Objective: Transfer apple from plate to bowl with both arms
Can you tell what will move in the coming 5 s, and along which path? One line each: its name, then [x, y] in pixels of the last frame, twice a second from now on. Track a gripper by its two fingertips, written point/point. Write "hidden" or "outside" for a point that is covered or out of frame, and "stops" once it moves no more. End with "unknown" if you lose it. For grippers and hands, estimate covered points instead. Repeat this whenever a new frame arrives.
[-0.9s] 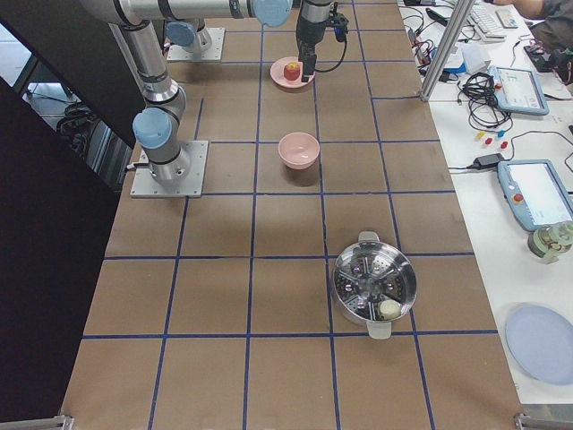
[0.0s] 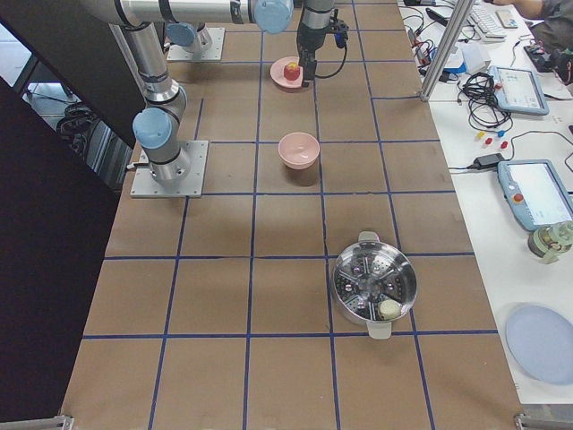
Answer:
red-yellow apple: [292, 71] [292, 71] [292, 71] [292, 71] [292, 71] [292, 71] hidden hidden hidden hidden [314, 79]
pink bowl: [298, 150] [298, 150] [298, 150] [298, 150] [293, 150] [301, 138] [304, 130] [303, 123] [302, 116] stops
left gripper: outside outside outside [288, 33]/[288, 27] [285, 58]/[285, 51] [286, 69]/[290, 63] [289, 65]/[294, 60] [292, 55]/[298, 51] [295, 46]/[301, 42] [301, 57]/[308, 54] [308, 75]/[318, 73]
right gripper: [305, 87]/[309, 81] [303, 115]/[306, 109] [300, 144]/[303, 137] [297, 171]/[301, 164] [292, 168]/[294, 165] [300, 156]/[302, 154] [304, 150]/[306, 146] [306, 146]/[308, 141] [308, 142]/[311, 136] [304, 122]/[308, 116] [300, 98]/[303, 91]

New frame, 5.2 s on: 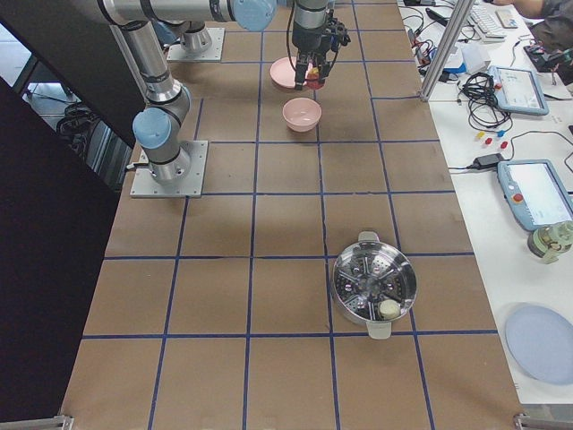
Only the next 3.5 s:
red-yellow apple: [314, 79] [309, 91] [305, 104] [300, 116] stops
left gripper: [311, 82]/[321, 80] [310, 89]/[318, 86] [309, 97]/[316, 92] [309, 104]/[314, 98] outside outside outside outside
right gripper: [298, 90]/[302, 83] [297, 93]/[301, 86] [296, 96]/[300, 89] [296, 98]/[299, 92] [300, 85]/[303, 79] [304, 78]/[308, 72] [309, 76]/[312, 70] [313, 73]/[316, 67]

